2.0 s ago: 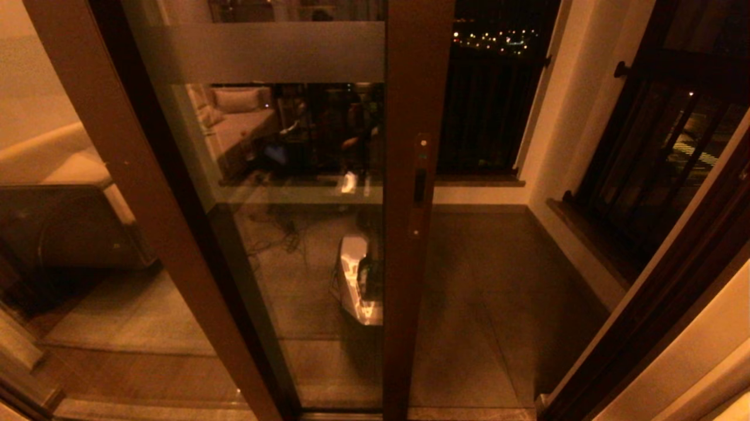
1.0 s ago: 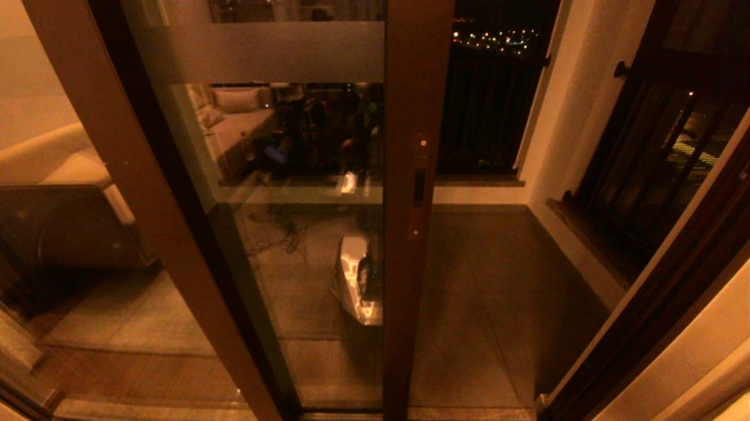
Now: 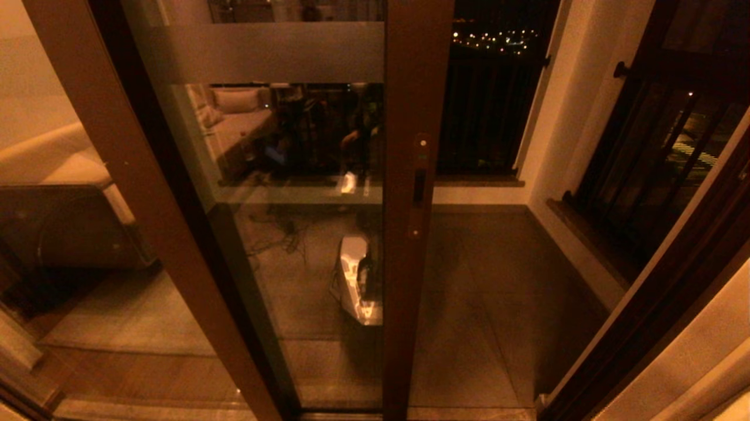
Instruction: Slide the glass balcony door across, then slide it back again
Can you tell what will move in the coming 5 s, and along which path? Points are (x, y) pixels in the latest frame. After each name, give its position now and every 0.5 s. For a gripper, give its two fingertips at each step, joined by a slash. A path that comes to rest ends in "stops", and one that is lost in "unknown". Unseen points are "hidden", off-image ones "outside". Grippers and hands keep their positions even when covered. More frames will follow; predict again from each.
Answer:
robot's right gripper: outside (706, 187)/(706, 186) (533, 195)/(535, 195) (474, 188)/(477, 188) (451, 190)/(454, 190) (438, 167)/(440, 167) (432, 177)/(434, 177) (433, 179)/(434, 179) (441, 178)/(443, 178) (447, 179)/(449, 179) (454, 179)/(456, 179)

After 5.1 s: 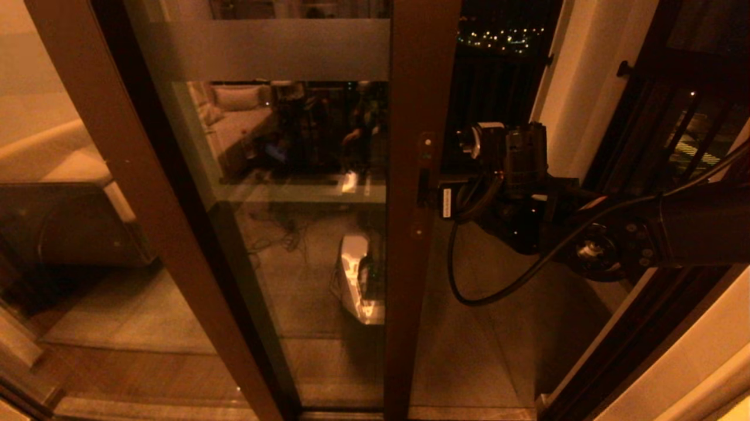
sliding glass door: (213, 193) (216, 193) (221, 193) (228, 193) (238, 193) (243, 193) (246, 193) (251, 193) (256, 193) (263, 193) (271, 193)
robot's right gripper: (456, 179)/(458, 178) (463, 178)/(464, 178) (467, 181)/(468, 181) (481, 176)/(483, 175) (490, 175)/(492, 175) (496, 180)/(498, 180) (505, 180)/(507, 180) (513, 178)/(515, 178) (526, 175)/(528, 175) (540, 170)/(543, 170) (552, 175)/(554, 175)

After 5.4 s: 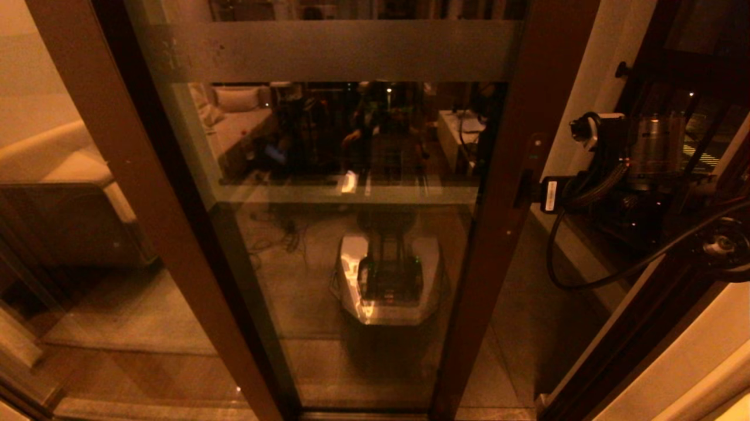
sliding glass door: (278, 193) (288, 193) (298, 193) (306, 193) (308, 193) (310, 193) (312, 193) (319, 193) (333, 193) stops
robot's right gripper: (560, 175)/(562, 175) (569, 175)/(571, 175) (579, 173)/(582, 174) (594, 170)/(596, 170) (605, 171)/(608, 171) (601, 175)/(604, 175) (611, 174)/(614, 174) (620, 174)/(622, 174) (627, 174)/(629, 174) (643, 167)/(645, 167) (673, 183)/(676, 183)

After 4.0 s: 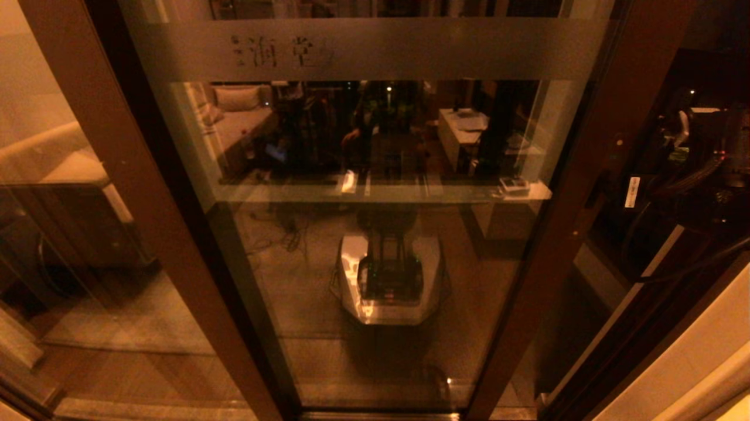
sliding glass door: (333, 193) (335, 193) (338, 193) (340, 193) (340, 193) (340, 193) (341, 193) (346, 193) (356, 193) (366, 193) (375, 193)
robot's right gripper: (627, 174)/(629, 174) (643, 167)/(645, 167) (673, 183)/(676, 183) (630, 187)/(632, 187) (634, 189)/(637, 189) (626, 190)/(628, 191) (631, 188)/(633, 188) (637, 189)/(640, 189) (645, 188)/(648, 188) (660, 190)/(662, 190) (673, 189)/(676, 190)

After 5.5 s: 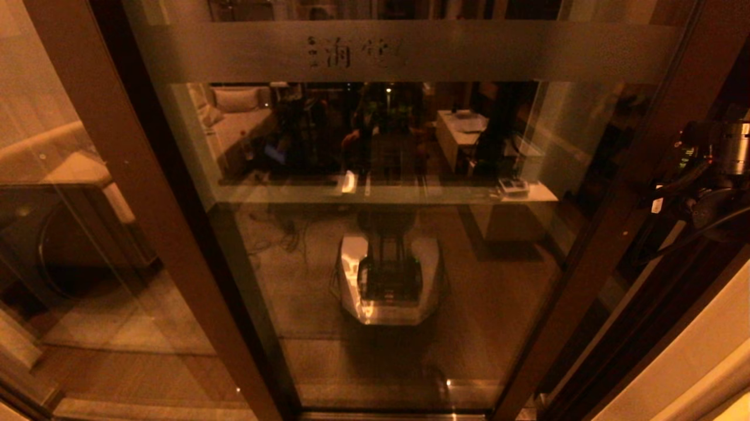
sliding glass door: (380, 193) (382, 193) (389, 193) (407, 193) (414, 193) stops
robot's right gripper: (683, 189)/(686, 189) (688, 189)/(691, 190) (699, 188)/(702, 188) (710, 184)/(713, 184) (724, 179)/(727, 179) (742, 179)/(745, 179) (728, 188)/(731, 188) (693, 182)/(695, 183) (682, 183)/(684, 183) stops

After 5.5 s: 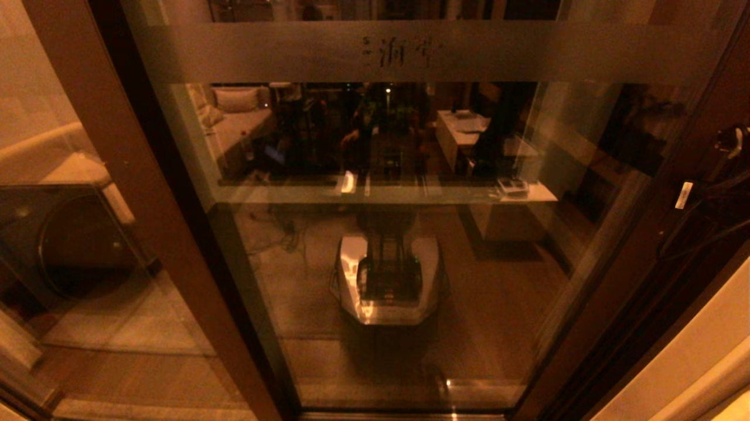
robot's right gripper: (678, 183)/(680, 183) (684, 180)/(686, 180) (693, 179)/(695, 180) (691, 182)/(693, 183) (681, 184)/(683, 184) (675, 186)/(677, 186) (676, 185)/(678, 185) (682, 184)/(684, 184) (689, 183)/(692, 184) (700, 183)/(702, 183) (718, 172)/(721, 172)

